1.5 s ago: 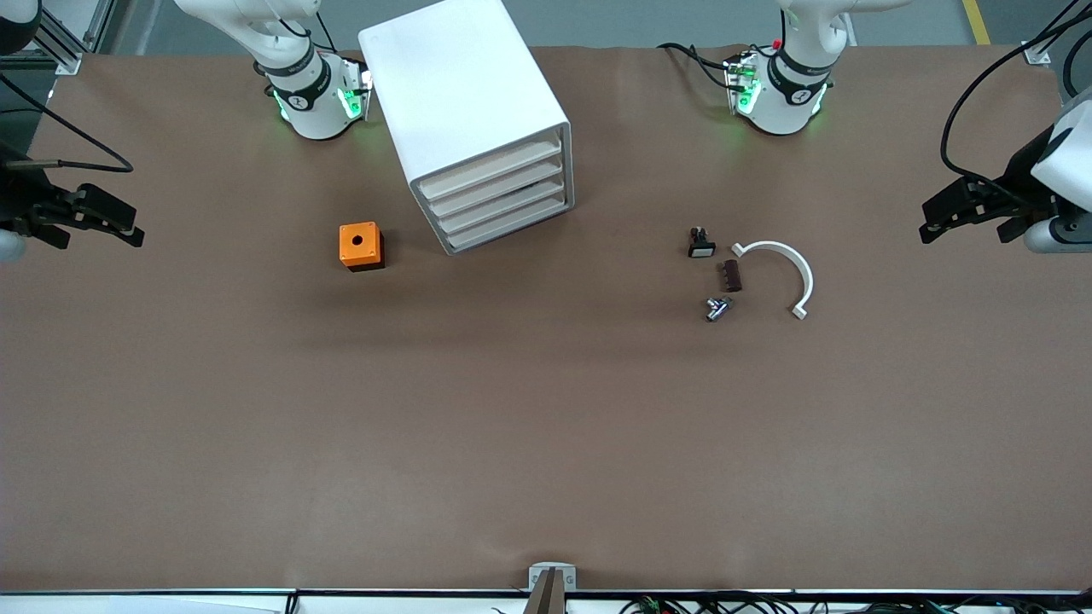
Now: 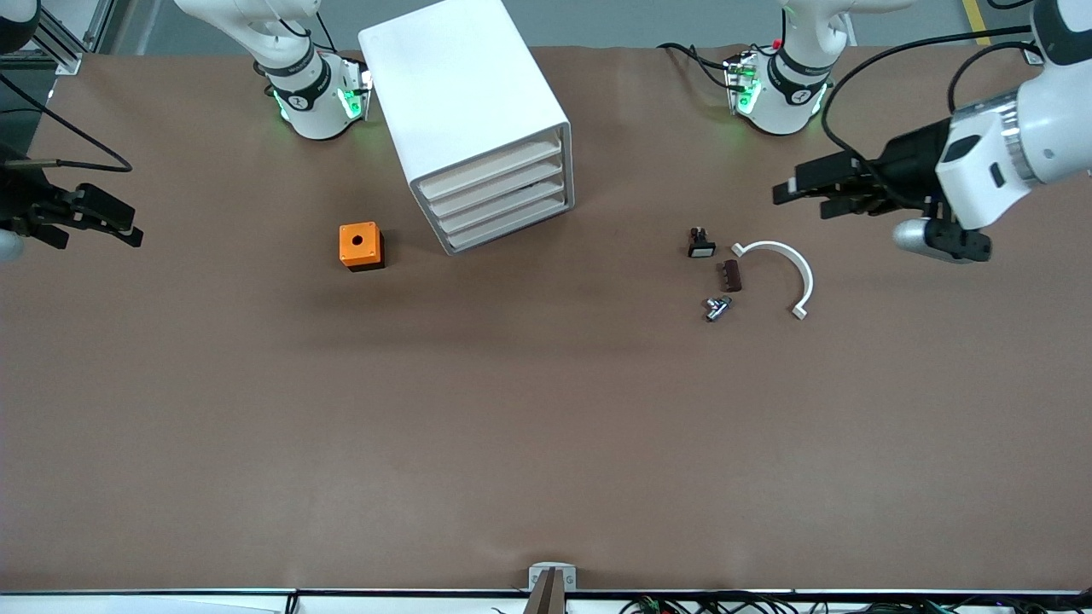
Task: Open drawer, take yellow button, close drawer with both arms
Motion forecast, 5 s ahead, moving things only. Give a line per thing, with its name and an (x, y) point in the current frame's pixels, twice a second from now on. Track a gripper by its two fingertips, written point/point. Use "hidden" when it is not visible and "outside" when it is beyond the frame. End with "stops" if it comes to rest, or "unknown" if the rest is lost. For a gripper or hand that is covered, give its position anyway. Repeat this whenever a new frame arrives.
robot's left gripper: (774, 198)/(818, 211) (740, 218)/(776, 214) (640, 277)/(676, 241) (598, 287)/(623, 236) (564, 268)/(573, 220) (550, 230)/(552, 192) (546, 190)/(546, 171) (541, 169)/(540, 151) (543, 153)/(541, 138) (543, 141)/(542, 136) (543, 140)/(542, 137)

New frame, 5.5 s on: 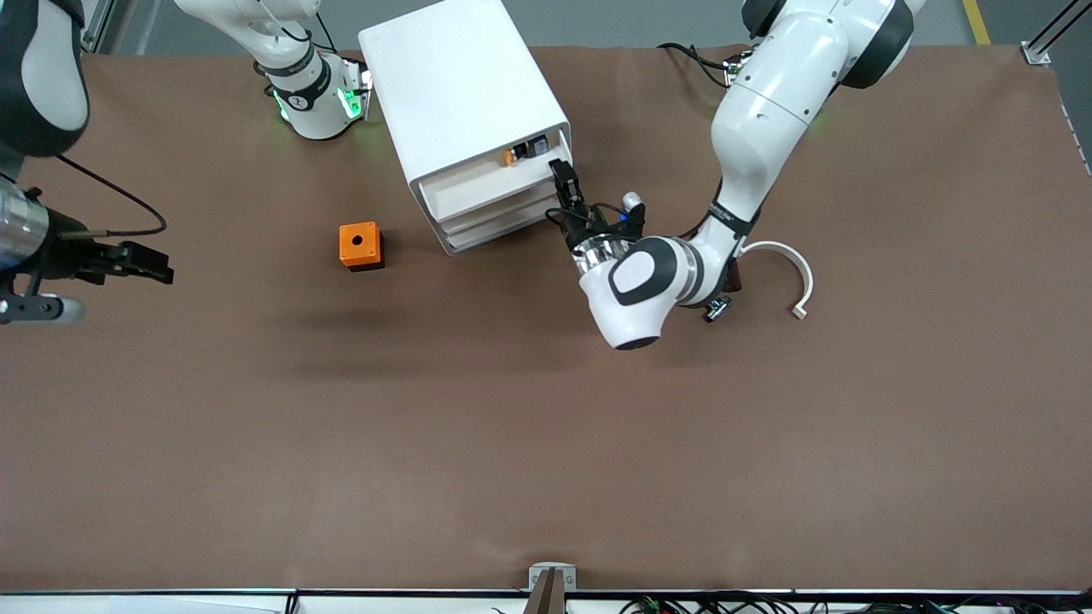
white top drawer: (474, 135) (490, 166) (497, 180) stops
yellow button with black body: (526, 150) (544, 181) (551, 196) (551, 198) (551, 198) (551, 198) (551, 198) (551, 198) (525, 212) (403, 278) (281, 343)
robot's left gripper: (551, 158)/(551, 155) (569, 195)/(568, 191) (579, 213)/(579, 206) (580, 260)/(594, 221) (585, 283)/(617, 236) (632, 311)/(668, 269) (618, 340)/(656, 302) (586, 339)/(628, 307) (580, 341)/(621, 307) (573, 335)/(615, 303) (545, 315)/(589, 288)
robot's right gripper: (105, 277)/(168, 276) (135, 282)/(193, 294) (289, 247)/(336, 279) (411, 210)/(449, 250) (501, 192)/(534, 231) (538, 188)/(568, 225) (547, 182)/(574, 218) (559, 195)/(569, 208) (529, 199)/(542, 212) (400, 255)/(418, 265) (264, 331)/(282, 337)

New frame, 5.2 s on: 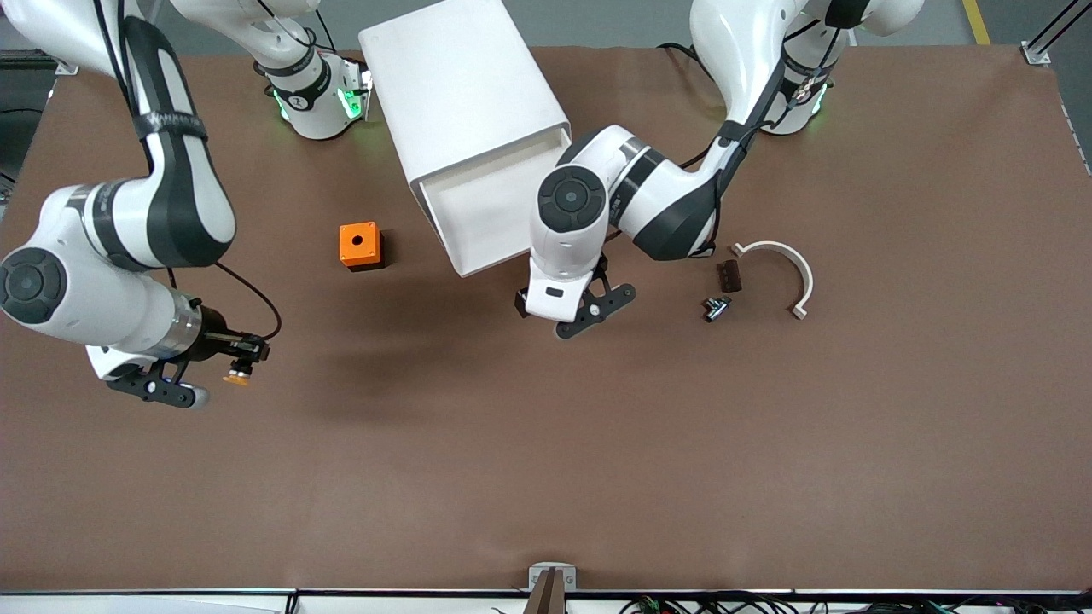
white top drawer: (497, 181) (496, 180) (491, 174) (482, 151) (472, 129) (464, 110) (463, 107) stops
yellow button with black body: (241, 365) (211, 387) (210, 399) (215, 397) (220, 395) stops
robot's left gripper: (537, 309)/(582, 282) (517, 289)/(561, 265) (495, 266)/(541, 244) (477, 232)/(522, 211) (465, 210)/(510, 189) (456, 198)/(500, 177) (452, 195)/(496, 173) (461, 217)/(504, 192) (512, 259)/(563, 236) (616, 227)/(676, 208) (736, 198)/(801, 183)
robot's right gripper: (246, 348)/(264, 352) (209, 375)/(226, 377) (208, 387)/(224, 388) (214, 387)/(229, 388) (218, 387)/(236, 388) (204, 390)/(243, 391) (184, 374)/(231, 374) (157, 334)/(210, 335) (144, 292)/(202, 294) (139, 266)/(200, 266) (127, 259)/(188, 260)

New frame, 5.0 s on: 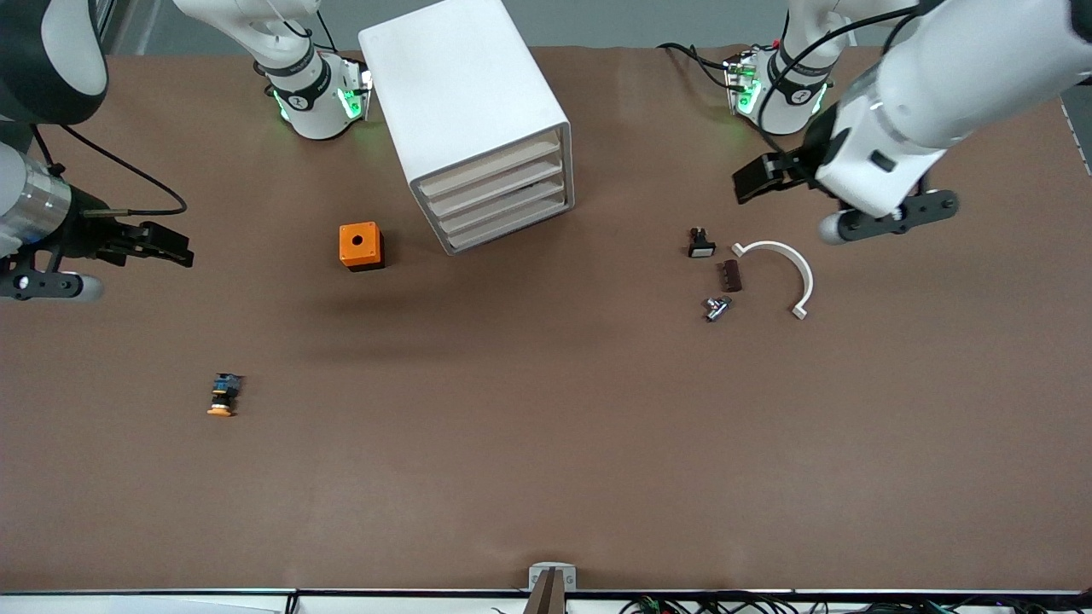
robot's left gripper: (741, 197)/(806, 183) (852, 157)/(918, 146) (880, 184)/(942, 173) (887, 221)/(953, 208) (877, 238)/(946, 231) (905, 244)/(971, 236) (915, 253)/(981, 244) (919, 253)/(986, 244) stops
robot's right gripper: (125, 259)/(187, 260) (105, 259)/(168, 261) (97, 245)/(162, 246) (83, 221)/(149, 223) (72, 213)/(140, 215) (72, 214)/(139, 217) (66, 221)/(134, 223) (71, 211)/(140, 210) (71, 206)/(140, 205) stops

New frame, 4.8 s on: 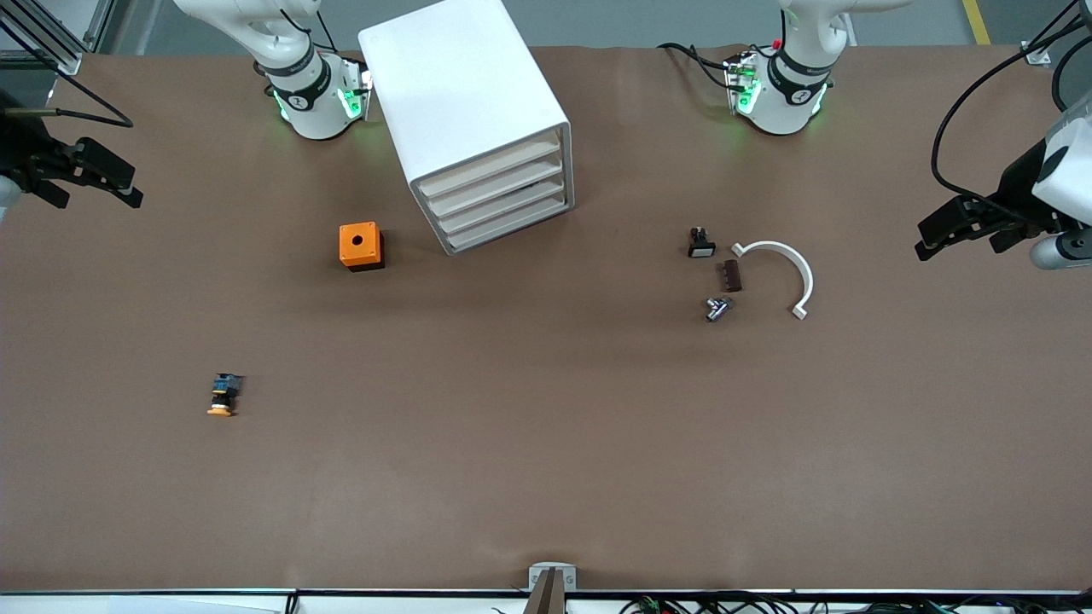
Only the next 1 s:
robot's left gripper: (921, 255)/(990, 248) (916, 247)/(985, 239) (907, 231)/(975, 223)

